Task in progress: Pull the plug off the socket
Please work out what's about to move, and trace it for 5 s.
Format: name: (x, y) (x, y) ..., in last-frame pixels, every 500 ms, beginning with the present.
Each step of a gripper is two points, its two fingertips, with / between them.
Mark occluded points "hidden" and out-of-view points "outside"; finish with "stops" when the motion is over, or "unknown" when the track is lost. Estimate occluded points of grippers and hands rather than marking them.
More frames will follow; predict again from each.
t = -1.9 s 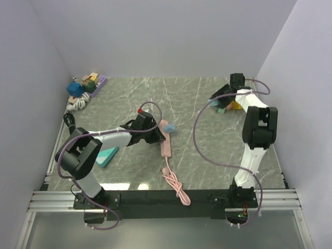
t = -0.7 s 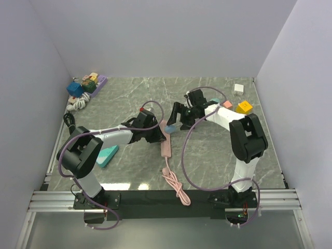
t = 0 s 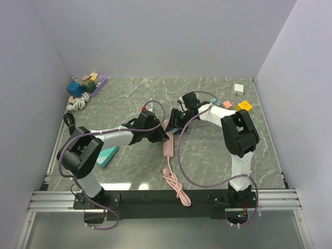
pink power strip: (168, 138) (173, 135) (172, 138) (169, 137) (169, 139) (173, 141) (169, 141) (165, 140) (133, 127) (107, 129) (87, 141)
light blue plug: (175, 129) (180, 127) (178, 130) (175, 128) (175, 130) (179, 132) (179, 123) (216, 110) (219, 113) stops
robot's left gripper: (165, 139)/(167, 138) (168, 134)/(170, 134) (169, 137)/(172, 136) (165, 139)/(168, 138) (165, 139)/(167, 138) (169, 141)/(171, 140) (165, 141)/(168, 140) (162, 141)/(165, 139) (132, 128)/(135, 126) (87, 137)/(88, 134) (81, 149)/(87, 132)
robot's right gripper: (166, 131)/(172, 133) (171, 127)/(177, 130) (171, 129)/(177, 132) (165, 130)/(174, 133) (168, 128)/(174, 131) (174, 131)/(180, 135) (175, 118)/(181, 122) (211, 107)/(215, 113) (218, 103)/(225, 116) (212, 99)/(221, 111) (185, 107)/(196, 115)

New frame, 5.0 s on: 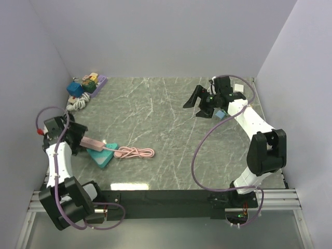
purple power strip: (98, 86) (98, 86) (98, 86) (98, 86) (98, 86) (121, 96) (148, 107) (167, 116) (187, 133) stops
dark green cube plug: (89, 86) (89, 86) (89, 86) (89, 86) (89, 86) (111, 95) (138, 105) (157, 117) (176, 134) (176, 136) (175, 137)
small yellow plug: (94, 78) (94, 78) (94, 78) (94, 78) (94, 78) (117, 88) (144, 100) (160, 112) (180, 128) stops
robot's left gripper: (80, 147)/(86, 130) (76, 105)/(91, 95) (72, 109)/(88, 104) (72, 103)/(88, 100) (74, 103)/(88, 100) (83, 107)/(92, 105) (128, 121)/(137, 120) (152, 140)/(161, 138) (162, 151)/(176, 144) (153, 135)/(167, 129) (160, 134)/(173, 134)
robot's right gripper: (184, 107)/(196, 115) (180, 112)/(192, 119) (180, 118)/(193, 124) (178, 120)/(192, 125) (178, 120)/(192, 125) (178, 122)/(191, 127) (177, 123)/(189, 129) (177, 118)/(190, 125) (176, 111)/(189, 117) (184, 128)/(198, 135) (182, 130)/(189, 135)

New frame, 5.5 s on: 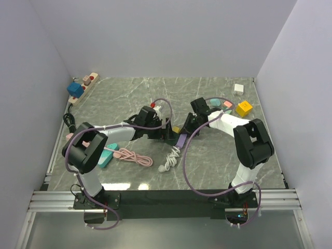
purple power strip: (184, 135) (183, 135) (176, 137) (174, 137) (176, 137) (174, 139) (173, 139) (182, 137) (191, 148) (194, 149) (197, 150)
dark green cube plug: (173, 138) (171, 139) (165, 142) (164, 142) (166, 141) (164, 143) (160, 141) (156, 127) (164, 107) (175, 106) (185, 106)
small yellow plug: (176, 130) (174, 130) (167, 133) (166, 132) (168, 132) (166, 134) (166, 133) (174, 133) (183, 144) (186, 144) (189, 145)
robot's left gripper: (161, 137)/(174, 138) (169, 138)/(175, 137) (159, 140)/(165, 138) (159, 140)/(167, 139) (165, 144)/(174, 143) (165, 146)/(172, 144) (163, 144)/(170, 143) (149, 139)/(157, 138) (167, 107)/(174, 104) (192, 109)/(198, 105) (199, 113)/(207, 106)
robot's right gripper: (181, 134)/(184, 136) (178, 134)/(183, 136) (172, 137)/(177, 139) (172, 136)/(176, 139) (173, 136)/(178, 138) (173, 138)/(177, 140) (172, 138)/(176, 140) (178, 135)/(182, 137) (191, 149)/(195, 151) (195, 147)/(200, 150) (196, 149)/(201, 151)

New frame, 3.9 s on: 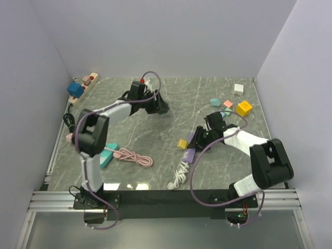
purple power strip: (191, 148) (194, 149) (196, 150) (198, 150) (198, 150) (195, 149) (188, 145) (186, 144) (184, 145) (182, 144) (176, 144)
dark green cube plug: (162, 107) (172, 106) (183, 106) (192, 104) (212, 111) stops
small yellow plug: (182, 144) (185, 144) (188, 144) (190, 145) (190, 145) (186, 145) (180, 142) (178, 142) (175, 143) (169, 142) (159, 140)
robot's left gripper: (162, 112)/(169, 109) (187, 108)/(193, 104) (201, 113)/(208, 106) (190, 101)/(200, 94) (183, 108)/(196, 103) (166, 112)/(177, 108) (167, 140)/(178, 138) (175, 140)/(183, 139) (178, 142)/(181, 141) (173, 141)/(177, 141) (158, 137)/(162, 136)
robot's right gripper: (188, 147)/(193, 150) (195, 146)/(200, 148) (196, 149)/(201, 151) (196, 149)/(200, 152) (196, 149)/(201, 152) (192, 149)/(197, 151) (185, 144)/(190, 146) (183, 144)/(187, 146) (182, 144)/(186, 146) (180, 145)/(184, 147) (178, 143)/(182, 145)

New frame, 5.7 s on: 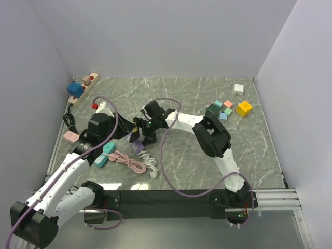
purple power strip: (134, 141) (133, 142) (133, 142) (133, 142) (132, 142) (130, 142) (119, 141) (108, 140) stops
small yellow plug: (134, 128) (148, 134) (163, 137) (173, 139) (178, 140) (180, 139) (195, 132) (211, 120) (211, 120) hidden hidden
robot's left gripper: (131, 126)/(134, 125) (148, 133)/(151, 131) (181, 138)/(184, 136) (177, 139)/(188, 133) (159, 135)/(172, 128) (151, 141)/(151, 141) (136, 144)/(136, 144) (120, 133)/(122, 131) (93, 115)/(104, 106) (63, 119)/(73, 108) (68, 127)/(75, 121)
robot's right gripper: (131, 141)/(142, 144) (173, 121)/(185, 127) (182, 138)/(196, 142) (184, 141)/(198, 144) (175, 140)/(189, 141) (173, 142)/(184, 141) (193, 132)/(202, 133) (206, 118)/(218, 122) (200, 116)/(215, 123) (187, 126)/(203, 130) (185, 129)/(201, 133)

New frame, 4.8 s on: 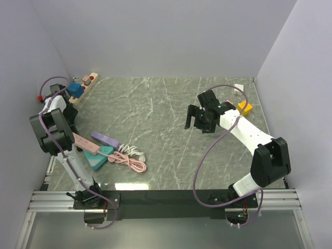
pink power strip: (81, 142) (86, 138) (104, 126) (120, 122) (130, 121) (139, 119) (139, 119) (112, 124) (100, 128) (95, 131) (94, 131)
purple power strip: (106, 140) (106, 140) (121, 134) (134, 136) (143, 138) (149, 139) (149, 139) (122, 145) (113, 150) (110, 153) (109, 154)
teal triangular socket: (97, 156) (97, 156) (97, 156) (97, 156) (98, 156) (98, 156) (98, 156) (90, 157) (83, 160) (79, 164) (77, 165)
beige power strip with red sockets: (84, 89) (84, 89) (92, 90) (100, 87) (107, 88) (112, 88) (115, 87) (112, 87) (124, 93) (141, 101) (166, 118)
blue cube plug: (75, 89) (75, 89) hidden hidden hidden hidden hidden hidden hidden hidden (166, 133)
small dusty pink plug: (86, 79) (86, 79) hidden (95, 79) (101, 80) (105, 81) hidden hidden hidden (134, 101) (156, 113)
bundled black power cord: (72, 127) (78, 124) (113, 110) (129, 107) (139, 103) (147, 98) (149, 91) (141, 89) (149, 111) (161, 138) (175, 167)
robot's left gripper: (63, 128)/(72, 120) (78, 120)/(79, 120) (115, 108)/(116, 108) (140, 108)/(141, 108) (143, 100)/(144, 99) (147, 93)/(148, 92) (150, 86)/(150, 85) (142, 83)/(142, 82) (141, 92)/(142, 91) (163, 118)/(164, 117) (183, 167)/(184, 167)
robot's right gripper: (186, 128)/(202, 132) (185, 130)/(200, 133) (184, 131)/(200, 134) (181, 135)/(195, 138) (166, 146)/(180, 146) (148, 147)/(161, 146) (140, 147)/(154, 147) (114, 155)/(127, 152) (118, 171)/(131, 164) (159, 141)/(174, 139) (187, 127)/(204, 130)

